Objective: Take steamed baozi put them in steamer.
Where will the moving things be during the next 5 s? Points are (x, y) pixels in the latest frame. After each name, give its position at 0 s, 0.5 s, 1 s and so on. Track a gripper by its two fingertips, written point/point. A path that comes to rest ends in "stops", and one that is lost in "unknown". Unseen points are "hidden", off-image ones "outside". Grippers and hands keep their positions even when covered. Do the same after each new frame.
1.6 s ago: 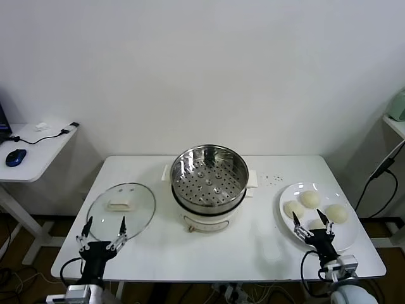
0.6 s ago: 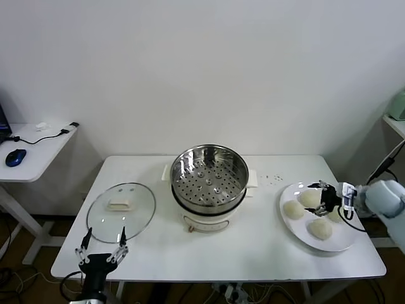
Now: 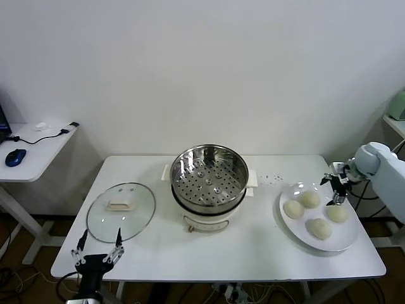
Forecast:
white baozi: (310, 199) (310, 199) (310, 198) (306, 189) (299, 166) (247, 137) (217, 152) (211, 158) (211, 162) stops
robot's left gripper: (86, 230)/(118, 229) (85, 232)/(117, 230) (85, 234)/(117, 232) (86, 237)/(118, 236) (87, 238)/(118, 237) (87, 243)/(119, 242) stops
robot's right gripper: (322, 184)/(327, 204) (313, 188)/(318, 207) (310, 192)/(315, 208) (310, 190)/(314, 204) (288, 149)/(297, 161) (230, 135)/(246, 140) (204, 153)/(220, 153) (205, 162)/(220, 162) (202, 159)/(224, 160) (220, 146)/(242, 153) (278, 151)/(289, 172)

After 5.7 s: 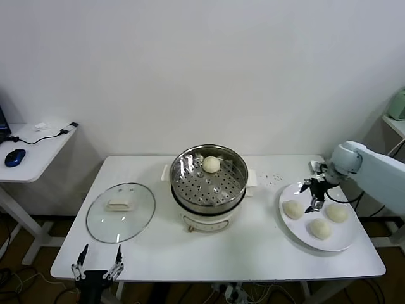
white baozi: (294, 209) (294, 209) (294, 208) (292, 188) (254, 152) (223, 158) (196, 177) (189, 183) stops
robot's right gripper: (303, 194)/(306, 214) (295, 200)/(298, 219) (296, 202)/(298, 216) (291, 180)/(293, 193) (250, 139)/(250, 153) (205, 154)/(206, 167) (192, 173)/(193, 186) (191, 171)/(191, 190) (218, 155)/(220, 174) (280, 170)/(285, 191) (318, 208)/(324, 231)

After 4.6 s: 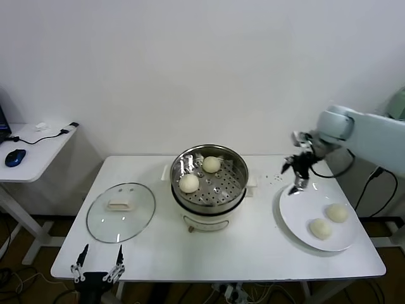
white baozi: (320, 229) (320, 229) (320, 229) (320, 228) (316, 218) (295, 176) (268, 169) (237, 185) (212, 197) stops
robot's left gripper: (87, 245)/(119, 245) (87, 248)/(119, 248) (88, 250)/(120, 250) (88, 250)/(121, 250) stops
robot's right gripper: (291, 179)/(296, 200) (322, 212)/(328, 235) (324, 217)/(330, 239) (320, 218)/(326, 237) (320, 218)/(325, 233) (298, 174)/(310, 186) (236, 148)/(253, 153) (208, 180)/(226, 181) (203, 199)/(221, 199) (200, 193)/(224, 193) (222, 154)/(244, 165)

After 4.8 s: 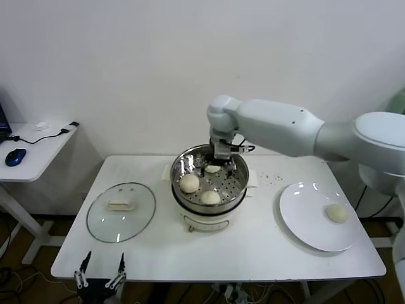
white baozi: (337, 213) (337, 213) (337, 213) (337, 213) (336, 212) (335, 209) (334, 205) (296, 163) (247, 148) (229, 168) (229, 180)
robot's left gripper: (90, 252)/(121, 253) (94, 250)/(126, 251) (94, 250)/(126, 252) (94, 251)/(126, 252) (93, 252)/(124, 254) (94, 253)/(125, 254) (95, 254)/(126, 255) (100, 251)/(131, 253) (106, 251)/(136, 254) (105, 252)/(135, 255) (104, 255)/(135, 258)
robot's right gripper: (206, 171)/(230, 176) (263, 146)/(276, 165) (318, 181)/(325, 201) (337, 197)/(344, 218) (336, 202)/(342, 223) (336, 206)/(341, 221) (333, 198)/(337, 212) (293, 154)/(295, 167) (246, 143)/(248, 156) (230, 163)/(232, 176) (230, 174)/(232, 187)

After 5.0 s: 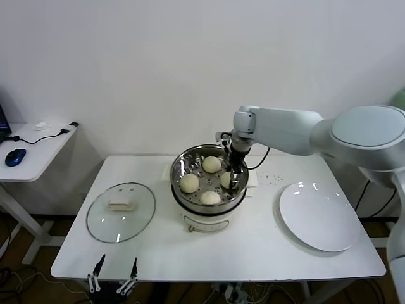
robot's left gripper: (104, 255)/(135, 258) (104, 254)/(135, 257) (102, 251)/(133, 254) (96, 244)/(127, 246) (88, 236)/(120, 238) (86, 223)/(113, 235) (104, 209)/(114, 224) (115, 197)/(118, 212) (115, 188)/(117, 203) (116, 185)/(118, 195) (115, 188)/(115, 190)
robot's right gripper: (230, 174)/(232, 187) (229, 170)/(232, 188) (231, 151)/(233, 170) (237, 139)/(232, 159) (259, 131)/(244, 146) (284, 151)/(265, 159) (303, 172)/(281, 176) (315, 184)/(292, 187) (318, 189)/(295, 192) (318, 194)/(295, 198) (318, 195)/(296, 199)

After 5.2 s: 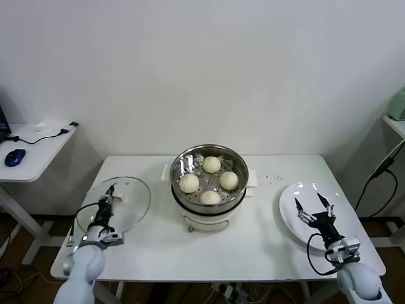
glass lid with white handle: (114, 207) (90, 193) (122, 174) (177, 167) (202, 172) (209, 175) stops
robot's left gripper: (112, 187)/(112, 188) (87, 172)/(88, 174) (110, 150)/(111, 152) (166, 141)/(166, 143) (200, 145)/(201, 146) (207, 151)/(207, 152) (206, 151)/(206, 153) (205, 153)/(205, 155) (205, 151)/(205, 161) (194, 152)/(199, 171) (139, 169)/(156, 186)
robot's right gripper: (319, 194)/(296, 198) (320, 192)/(297, 196) (319, 190)/(297, 194) (324, 191)/(301, 194) (326, 191)/(303, 194) (326, 192)/(303, 195) (326, 192)/(303, 195) (326, 192)/(303, 195) (326, 192)/(303, 195) (328, 189)/(305, 193) (322, 189)/(298, 192)

